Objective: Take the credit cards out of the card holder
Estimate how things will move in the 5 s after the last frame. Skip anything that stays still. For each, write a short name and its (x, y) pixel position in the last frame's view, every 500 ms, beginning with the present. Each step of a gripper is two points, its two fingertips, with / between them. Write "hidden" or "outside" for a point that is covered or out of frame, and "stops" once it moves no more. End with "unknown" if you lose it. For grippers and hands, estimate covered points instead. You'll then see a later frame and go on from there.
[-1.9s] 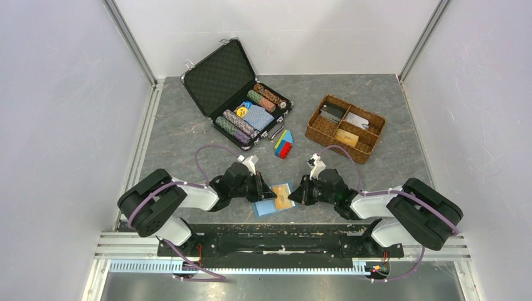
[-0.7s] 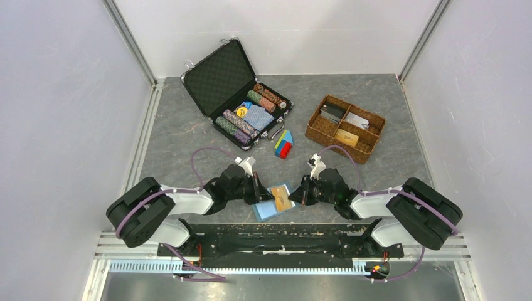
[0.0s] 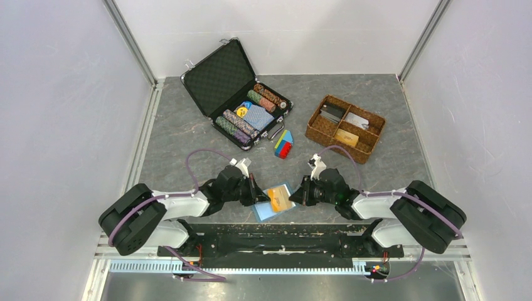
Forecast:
orange credit card: (279, 199) (279, 199) (279, 199) (279, 199) (280, 199) (283, 200) (284, 200) (284, 200) (283, 199) (279, 196) (270, 187)
robot's left gripper: (270, 199)/(270, 199) (270, 199)/(270, 199) (271, 199)/(271, 199) (271, 197)/(274, 196) (274, 197)/(277, 196) (275, 198)/(278, 196) (276, 198)/(278, 197) (276, 199)/(278, 197) (278, 199)/(278, 199) (274, 197)/(274, 197) (264, 189)/(264, 189)

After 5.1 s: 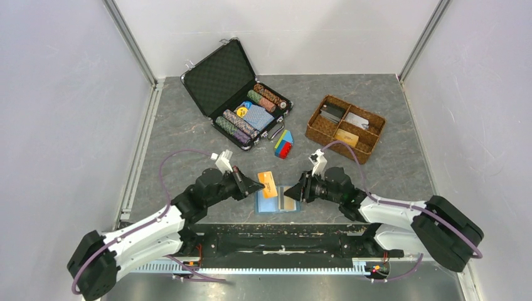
orange credit card: (268, 185) (273, 181) (274, 187) (274, 201) (275, 207) (279, 203) (281, 187) (281, 181) (288, 170) (319, 137) (342, 136)
robot's left gripper: (264, 185)/(264, 185) (269, 182)/(269, 182) (265, 186)/(270, 185) (263, 187)/(270, 189) (273, 196)/(273, 196) (275, 191)/(275, 191) (274, 175)/(274, 175) (274, 172)/(274, 172) (265, 173)/(273, 171) (252, 169)/(268, 170) (243, 164)/(263, 170)
robot's right gripper: (284, 193)/(288, 192) (277, 186)/(279, 184) (277, 191)/(277, 191) (278, 204)/(278, 204) (280, 210)/(280, 210) (285, 192)/(287, 188) (291, 184)/(292, 183) (292, 181)/(291, 181) (295, 172)/(295, 172) (333, 135)/(333, 135) (357, 136)/(357, 136)

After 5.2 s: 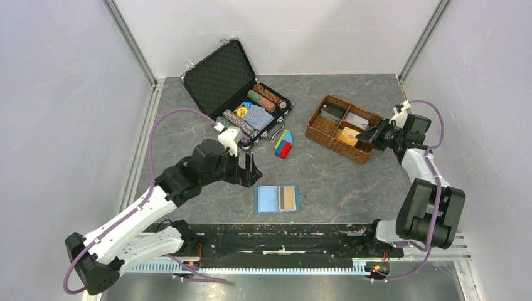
robot's left gripper: (241, 167)/(261, 174) (239, 170)/(259, 177) (238, 169)/(258, 176) (237, 168)/(258, 176) (237, 168)/(258, 176) (237, 168)/(258, 176) (237, 168)/(257, 175) (239, 171)/(258, 178) (248, 192)/(263, 194) (257, 199)/(263, 199) (262, 201)/(264, 201)
robot's right gripper: (358, 136)/(358, 136) (358, 135)/(358, 135) (354, 133)/(354, 133) (354, 132)/(354, 132) (354, 132)/(355, 134) (354, 133)/(357, 136) (357, 132)/(362, 136) (349, 128)/(354, 130) (306, 168)/(311, 168) (284, 192)/(289, 191) (287, 197)/(294, 196)

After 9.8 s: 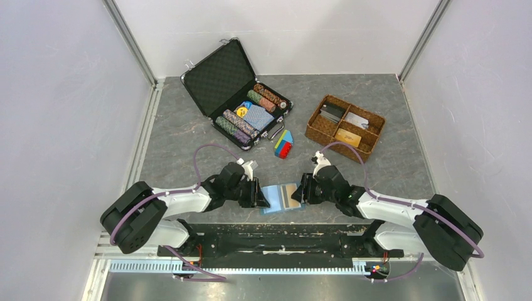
orange credit card: (290, 196) (289, 196) (286, 194) (284, 193) (283, 193) (283, 194) (281, 195) (274, 197) stops
robot's left gripper: (266, 206)/(269, 205) (266, 206)/(269, 205) (266, 206)/(269, 205) (266, 206)/(270, 205) (265, 205)/(271, 205) (265, 205)/(270, 205) (259, 204)/(265, 203) (250, 195)/(257, 194) (261, 198)/(264, 197) (263, 202)/(264, 201) (265, 202)/(265, 201)
robot's right gripper: (292, 196)/(300, 196) (291, 196)/(297, 196) (293, 194)/(293, 194) (285, 193)/(286, 193) (281, 195)/(287, 194) (276, 195)/(283, 193) (274, 197)/(281, 195) (270, 202)/(276, 200) (276, 192)/(281, 191) (278, 195)/(282, 194) (281, 194)/(284, 194)

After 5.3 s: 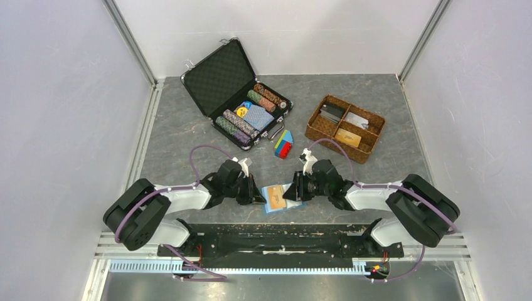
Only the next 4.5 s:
orange credit card: (277, 197) (277, 197) (278, 197) (285, 193) (294, 187) (289, 190) (283, 199) (280, 203) (282, 195) (285, 182)
robot's left gripper: (264, 202)/(265, 201) (264, 202)/(265, 201) (264, 202)/(265, 201) (264, 202)/(266, 201) (261, 202)/(266, 200) (260, 180)/(271, 180) (270, 188)/(277, 189) (276, 194)/(277, 194) (279, 190)/(279, 190) (280, 170)/(280, 170)
robot's right gripper: (283, 196)/(286, 196) (282, 197)/(284, 197) (284, 198)/(284, 198) (289, 195)/(289, 195) (300, 188)/(300, 188) (297, 190)/(297, 190) (290, 201)/(290, 201) (288, 203)/(288, 203) (289, 196)/(290, 191) (289, 185)/(293, 181)

